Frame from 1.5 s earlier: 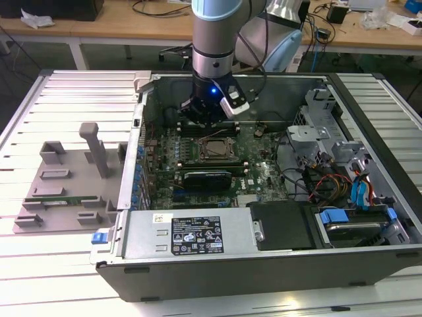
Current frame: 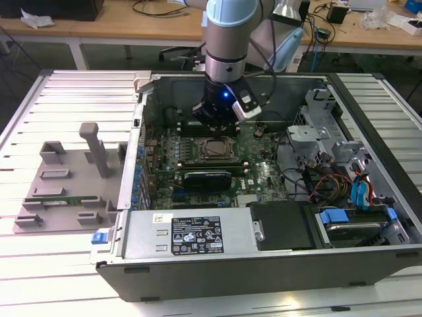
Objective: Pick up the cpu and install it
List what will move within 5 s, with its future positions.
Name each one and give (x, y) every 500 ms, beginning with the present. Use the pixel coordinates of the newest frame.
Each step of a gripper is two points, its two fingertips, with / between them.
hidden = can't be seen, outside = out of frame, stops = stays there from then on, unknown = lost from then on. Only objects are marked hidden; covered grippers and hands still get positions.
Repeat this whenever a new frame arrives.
gripper: (216, 138)/(216, 138) (217, 139)/(217, 139) (220, 139)/(220, 139) (220, 138)/(220, 138) (220, 136)/(220, 136) (221, 139)/(221, 139) (222, 145)/(222, 145) (223, 146)/(222, 146) (224, 139)/(223, 140) (224, 135)/(224, 135) (225, 131)/(224, 131)

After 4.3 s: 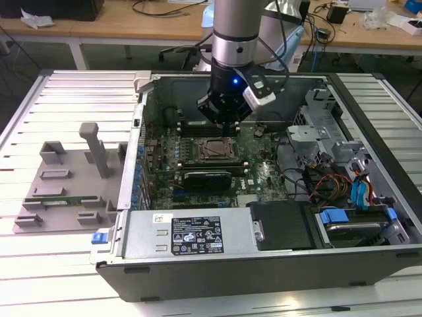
gripper: (224, 137)/(224, 137) (224, 133)/(224, 133) (225, 129)/(225, 129) (226, 124)/(225, 124) (226, 120)/(226, 120) (227, 115)/(226, 115) (227, 112)/(227, 112) (228, 108)/(227, 108) stops

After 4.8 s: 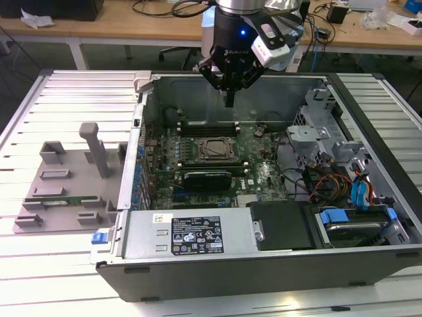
gripper: (228, 108)/(227, 108) (228, 109)/(228, 109) (229, 113)/(229, 113) (230, 117)/(229, 117) (230, 120)/(230, 120) (230, 122)/(230, 122) (231, 124)/(230, 124) (229, 124)/(229, 124) (228, 122)/(228, 122) (228, 123)/(228, 123) (228, 126)/(228, 126)

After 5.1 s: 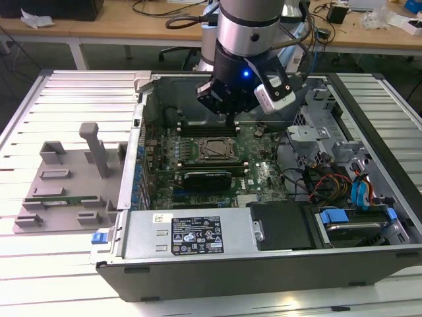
gripper: (228, 127)/(227, 127) (227, 129)/(227, 129) (227, 131)/(227, 131) (227, 133)/(226, 133) (226, 136)/(226, 136) (226, 138)/(226, 138) (226, 140)/(225, 140) (225, 144)/(225, 145) (222, 149)/(221, 149) (214, 153)/(214, 153) (208, 157)/(207, 157)

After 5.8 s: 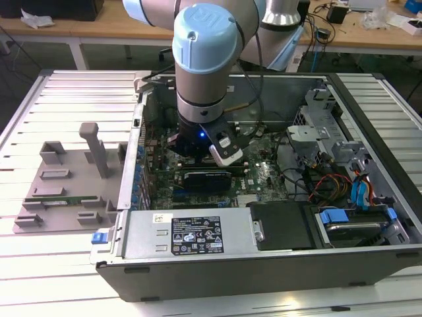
gripper: (199, 164)/(198, 164) (197, 162)/(197, 162) (196, 161)/(195, 161) (196, 162)/(195, 162) (197, 160)/(197, 160) (203, 159)/(203, 159) (212, 161)/(212, 161) (216, 163)/(216, 163) (216, 153)/(216, 153) (217, 148)/(217, 148) (217, 144)/(217, 144)

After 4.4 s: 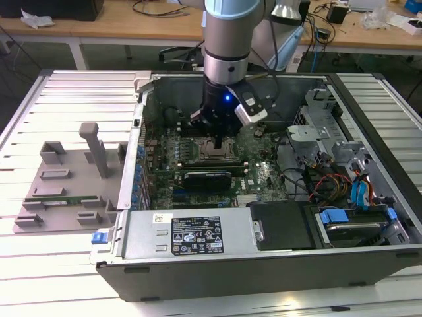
gripper: (217, 149)/(217, 149) (217, 145)/(217, 145) (218, 141)/(217, 141) (218, 137)/(218, 137) (219, 133)/(218, 133) (219, 129)/(219, 129) (220, 124)/(219, 124) (220, 120)/(220, 120) (221, 114)/(220, 114) (221, 109)/(221, 109) (222, 103)/(222, 103)

